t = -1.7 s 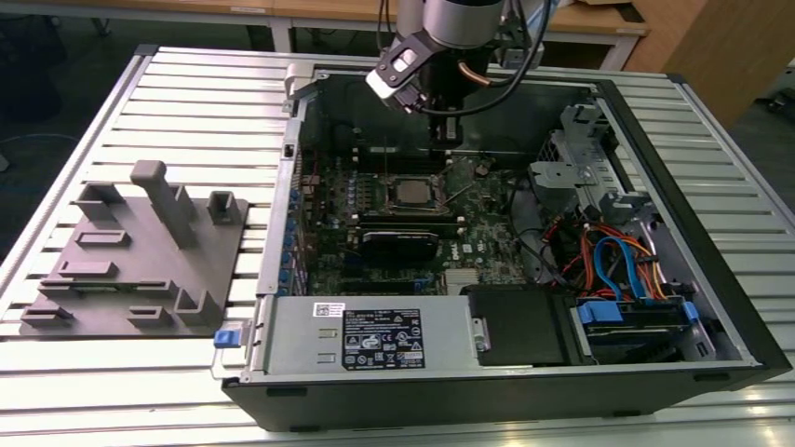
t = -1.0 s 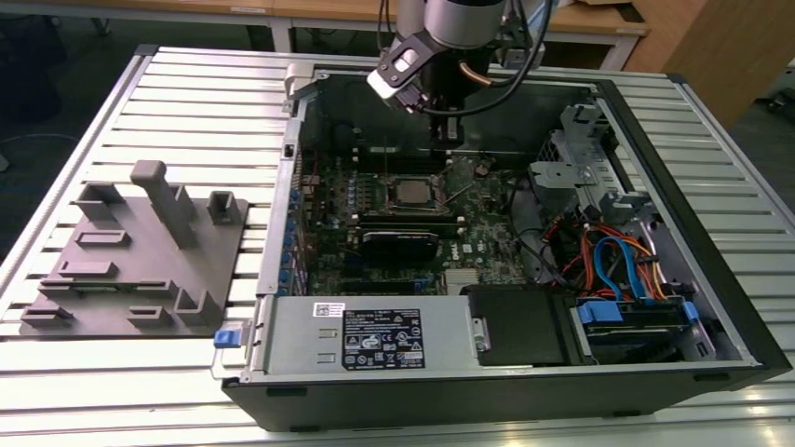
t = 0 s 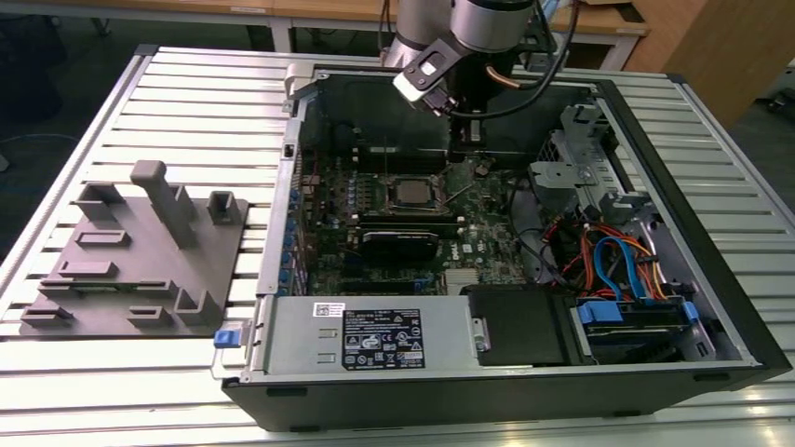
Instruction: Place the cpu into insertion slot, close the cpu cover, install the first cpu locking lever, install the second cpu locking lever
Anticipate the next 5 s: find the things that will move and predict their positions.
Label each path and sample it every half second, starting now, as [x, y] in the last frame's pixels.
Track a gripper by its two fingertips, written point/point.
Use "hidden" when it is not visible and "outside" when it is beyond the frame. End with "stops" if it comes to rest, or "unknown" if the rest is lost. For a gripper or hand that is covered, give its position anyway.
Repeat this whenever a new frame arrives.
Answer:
gripper: [452, 168]/[452, 168] [458, 169]/[458, 169] [466, 169]/[466, 169] [471, 170]/[471, 170] [476, 170]/[476, 170] [480, 172]/[479, 171] [481, 173]/[481, 173] [480, 177]/[480, 177] [477, 179]/[477, 179] stops

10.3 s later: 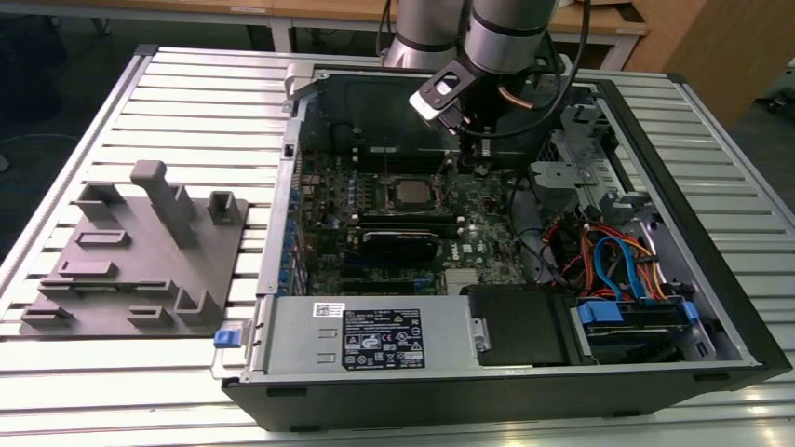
gripper: [461, 179]/[461, 179] [459, 179]/[459, 179] [456, 179]/[456, 179] [453, 179]/[453, 179] [450, 179]/[450, 179] stops

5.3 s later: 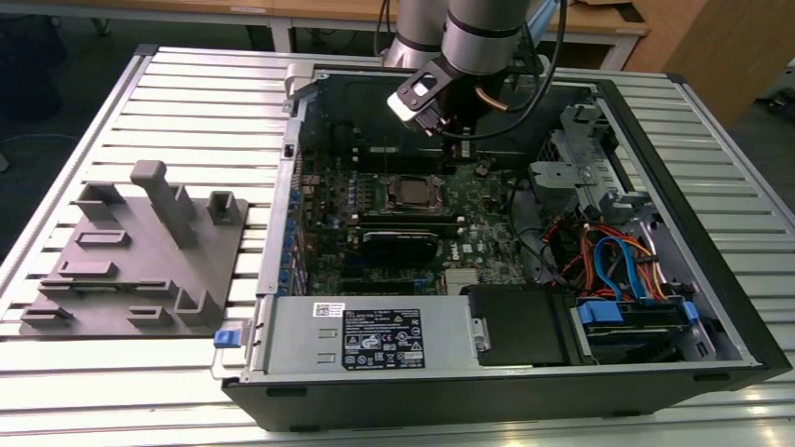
metal cpu locking lever: [439, 187] [436, 188] [432, 189] [429, 190] [427, 191] [427, 191] [427, 192] [425, 193] stops
gripper: [444, 180]/[444, 180] [438, 181]/[438, 180] [428, 182]/[428, 182] [423, 185]/[423, 184] [420, 186]/[420, 186] [420, 186]/[420, 186] [420, 186]/[420, 186] [418, 186]/[418, 186] [414, 187]/[414, 186] [409, 189]/[409, 189] [405, 191]/[405, 191]

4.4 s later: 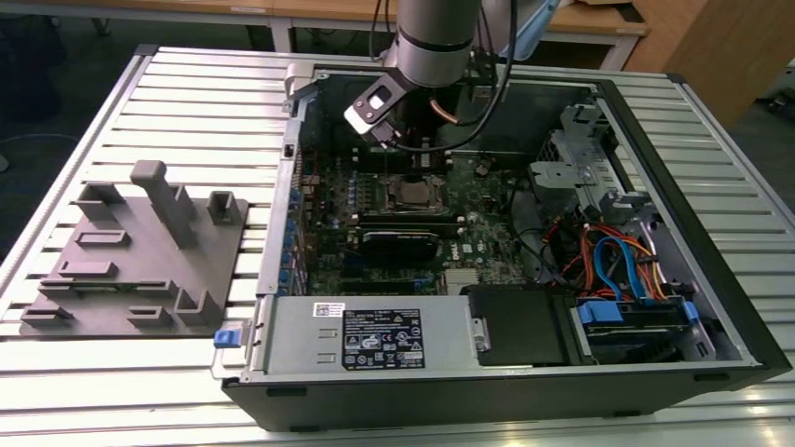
gripper: [410, 188]/[410, 188] [405, 191]/[405, 190] [403, 193]/[403, 193] [401, 195]/[401, 194] [400, 196]/[400, 196] [399, 198]/[399, 198] [399, 200]/[399, 200] [399, 200]/[399, 199] [399, 198]/[399, 198] [403, 198]/[403, 198] [409, 198]/[409, 198]

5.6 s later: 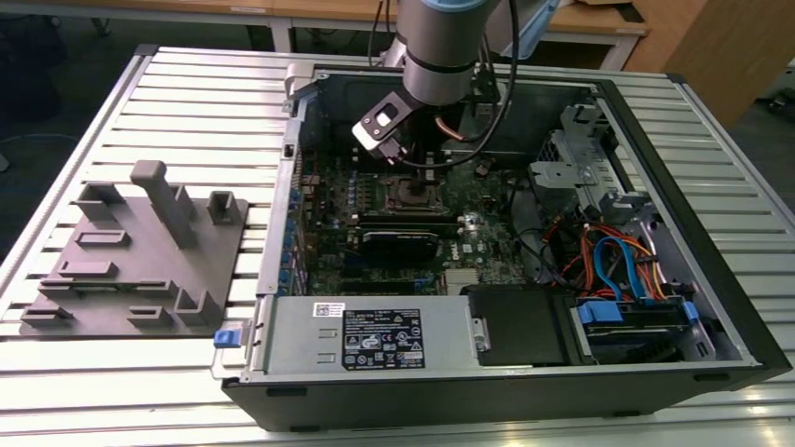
gripper: [416, 199]/[415, 198] [416, 199]/[416, 198] [416, 198]/[416, 198] [417, 196]/[417, 196] [417, 194]/[417, 194] [417, 192]/[417, 192] [418, 190]/[418, 189] [418, 187]/[418, 187] [419, 184]/[419, 184] [419, 181]/[419, 180] [420, 177]/[420, 177]

